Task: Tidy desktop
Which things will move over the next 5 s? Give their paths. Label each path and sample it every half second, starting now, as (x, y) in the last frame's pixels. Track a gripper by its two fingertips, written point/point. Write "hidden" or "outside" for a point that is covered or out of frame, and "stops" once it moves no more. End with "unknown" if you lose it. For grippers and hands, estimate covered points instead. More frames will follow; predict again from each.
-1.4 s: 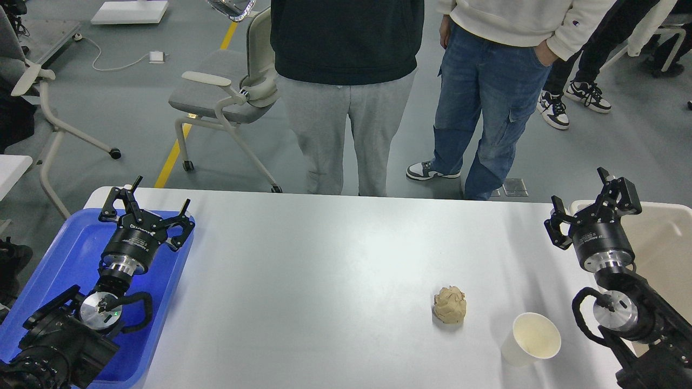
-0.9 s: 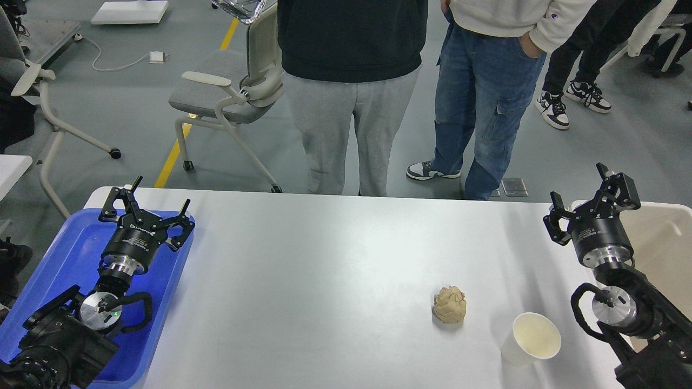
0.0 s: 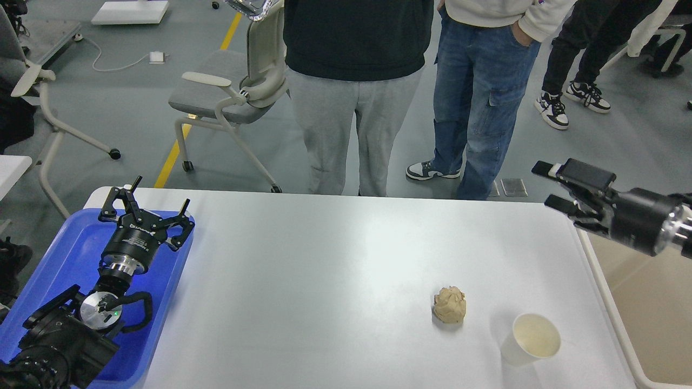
white paper cup: (530, 339) (530, 339) (530, 339) (529, 339) (529, 334) (532, 282) (536, 224) (586, 166) (683, 173) (690, 235) (685, 267)
robot's right gripper: (534, 159)/(543, 189) (535, 288)/(571, 276) (538, 331)/(572, 308) (531, 326)/(531, 326) (532, 318)/(532, 318) (534, 275)/(534, 275) (539, 209)/(539, 209) (598, 156)/(598, 156) outside outside outside

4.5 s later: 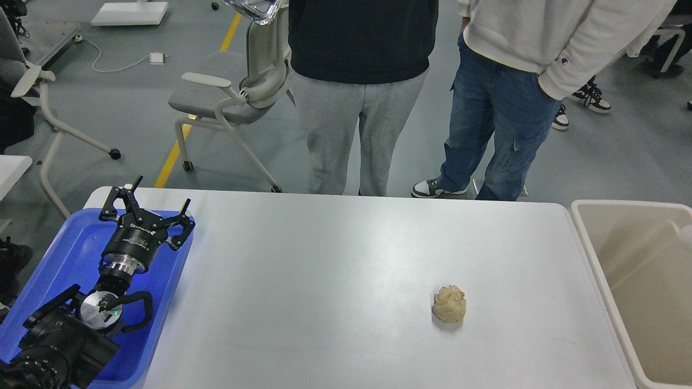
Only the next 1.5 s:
white paper cup: (690, 237) (685, 267) hidden hidden
robot's right gripper: outside outside outside (678, 214)/(642, 245)

